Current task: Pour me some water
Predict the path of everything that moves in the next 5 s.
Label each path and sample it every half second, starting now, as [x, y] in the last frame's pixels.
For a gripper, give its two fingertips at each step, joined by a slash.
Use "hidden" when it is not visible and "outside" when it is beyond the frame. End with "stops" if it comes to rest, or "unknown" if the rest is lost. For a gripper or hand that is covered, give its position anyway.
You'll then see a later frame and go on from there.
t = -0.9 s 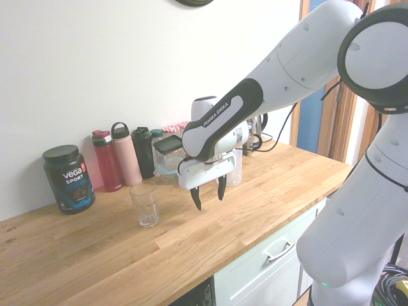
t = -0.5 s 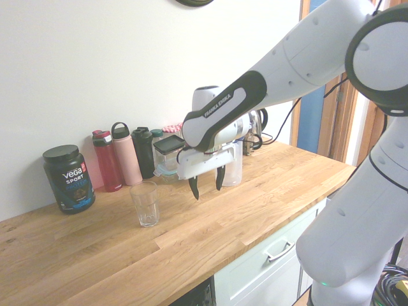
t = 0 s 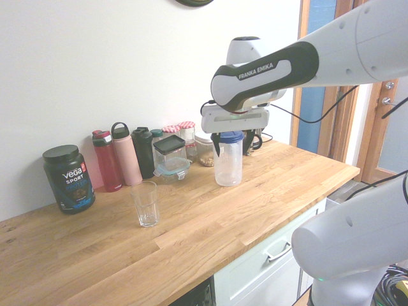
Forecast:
clear pitcher with blue lid: [228, 158] [228, 158] [228, 158] [228, 158] [227, 158] [226, 157] [228, 154] [230, 148] [214, 155] [197, 163] [184, 168]
robot gripper: [219, 157]/[244, 155] [219, 158]/[243, 155] [220, 158]/[243, 155] [221, 159]/[241, 156] [224, 160]/[237, 157] [226, 160]/[234, 157] [230, 156]/[237, 154] [237, 148]/[243, 146] [224, 152]/[228, 151] [210, 157]/[213, 155] [198, 159]/[201, 157]

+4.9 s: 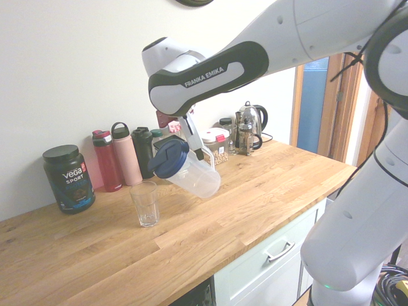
clear pitcher with blue lid: [186, 169] [181, 166] [177, 164] [175, 163] [174, 156] [193, 136] [206, 137] [216, 142] [219, 149] [221, 155] [223, 159]
robot gripper: [200, 160]/[203, 158] [193, 156]/[196, 154] [187, 153]/[190, 151] [184, 152]/[187, 150] [185, 145]/[188, 143] [206, 128]/[208, 126] [218, 132]/[221, 131] [227, 141]/[231, 141] [229, 150]/[234, 150] [231, 157]/[236, 154] [234, 161]/[242, 155]

